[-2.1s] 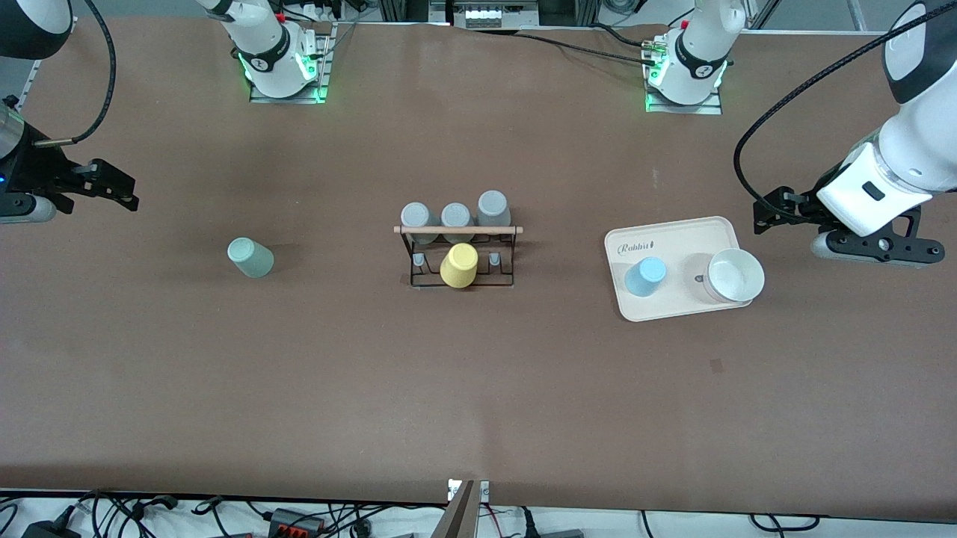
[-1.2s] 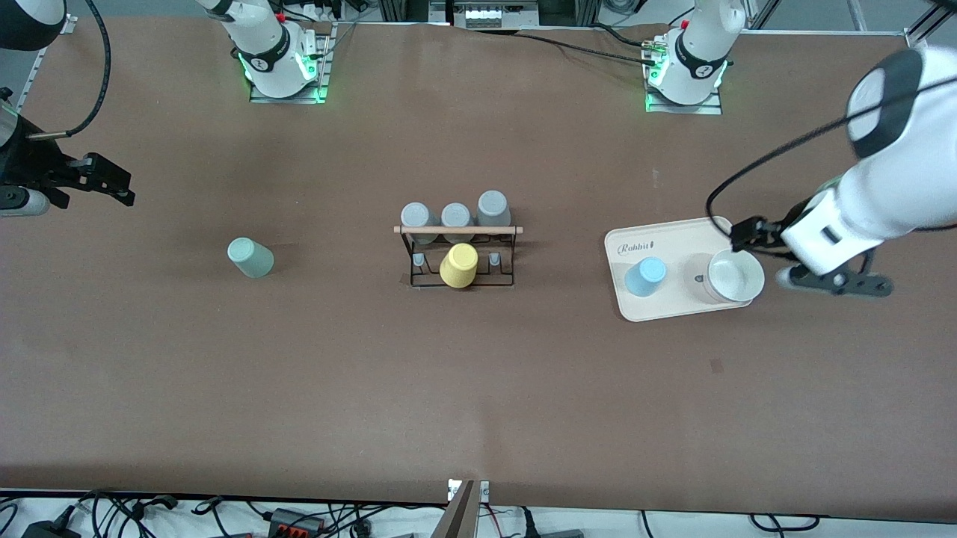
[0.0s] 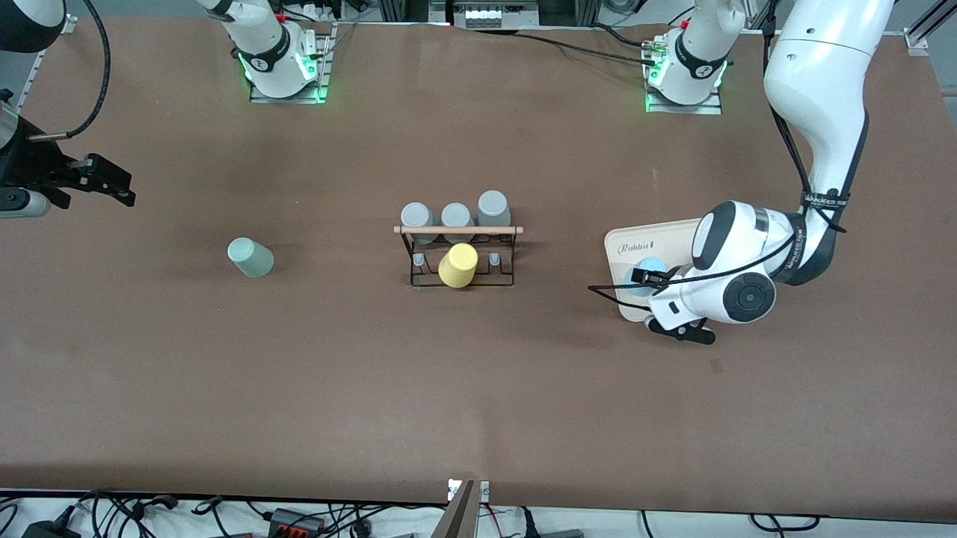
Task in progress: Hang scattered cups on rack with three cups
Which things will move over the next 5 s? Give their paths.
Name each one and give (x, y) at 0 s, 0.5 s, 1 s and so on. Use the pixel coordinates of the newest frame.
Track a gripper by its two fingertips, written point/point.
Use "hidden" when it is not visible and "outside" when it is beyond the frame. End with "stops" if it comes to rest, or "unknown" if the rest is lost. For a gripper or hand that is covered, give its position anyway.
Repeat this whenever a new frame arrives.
light blue cup: (646, 276) (646, 276) (644, 277) (621, 279) (592, 278) (554, 272) (516, 266) (502, 263) stops
robot's left gripper: (640, 276)/(680, 285) (635, 269)/(674, 279) (640, 269)/(666, 275) (626, 272)/(653, 280) (582, 266)/(613, 271) (522, 255)/(553, 254) (504, 248)/(534, 246) (490, 248)/(520, 247) (495, 261)/(529, 259) (558, 288)/(606, 281) (701, 276)/(751, 257)
robot's right gripper: (70, 203)/(130, 201) (75, 202)/(132, 200) (92, 210)/(146, 208) (110, 221)/(163, 218) (115, 225)/(172, 220) (131, 235)/(184, 231) stops

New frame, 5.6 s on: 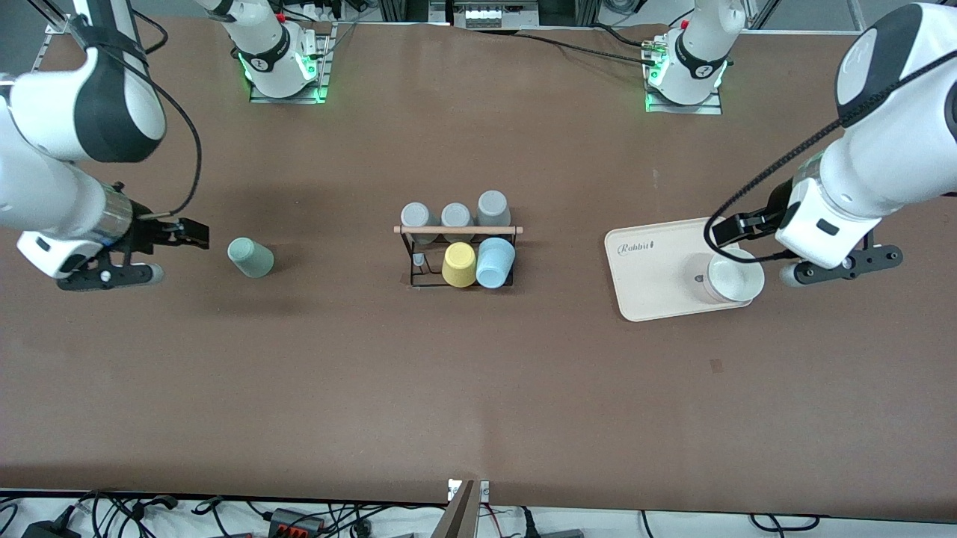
pale green cup: (251, 257) (251, 257) (251, 257) (251, 257) (275, 264) (309, 274) (348, 278) (388, 272) (407, 263) (418, 264) (425, 266)
robot's left gripper: (720, 240)/(776, 229) (727, 224)/(783, 217) (743, 226)/(800, 222) stops
robot's right gripper: (153, 249)/(204, 244) (202, 267)/(247, 262) (211, 259)/(251, 256) (218, 257)/(257, 255) (231, 257)/(258, 256) (256, 272)/(285, 268) (349, 267)/(380, 269) (360, 263)/(391, 266) (385, 250)/(417, 251) (395, 253)/(426, 254) (410, 258)/(440, 259)

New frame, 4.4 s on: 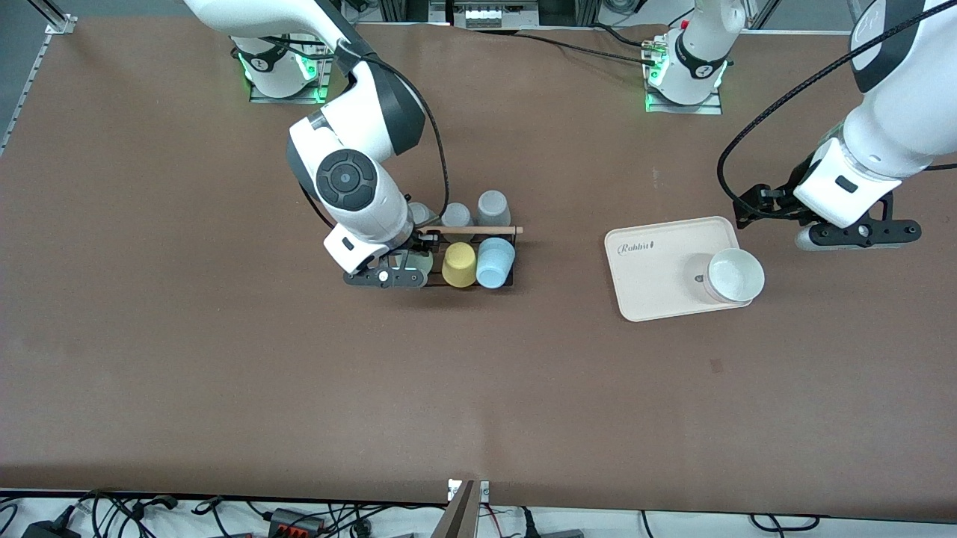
robot's right gripper: (392, 251)/(424, 252) (406, 257)/(437, 258) (410, 258)/(440, 260) (405, 263)/(435, 264) (409, 261)/(440, 263) (410, 259)/(441, 260) (411, 259)/(442, 261) (411, 261)/(441, 263) (411, 259)/(441, 261) (405, 260)/(434, 263) (398, 264)/(427, 267)

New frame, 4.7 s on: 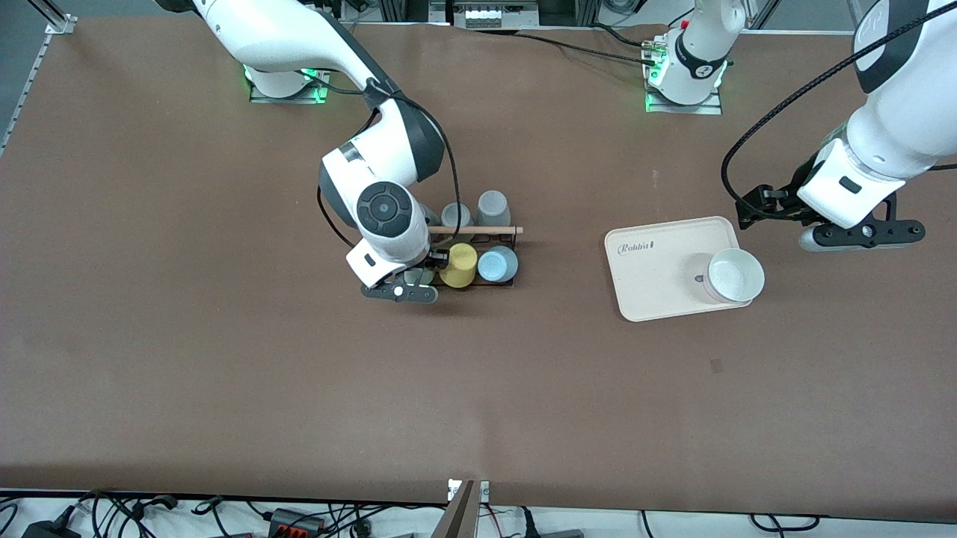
robot's right gripper: (399, 263)/(429, 266) (399, 263)/(428, 267) (405, 259)/(434, 263) (401, 261)/(444, 268) (331, 291)/(377, 303) (188, 303)/(239, 312) (63, 280)/(122, 283) (41, 259)/(105, 258) (69, 226)/(127, 225) stops

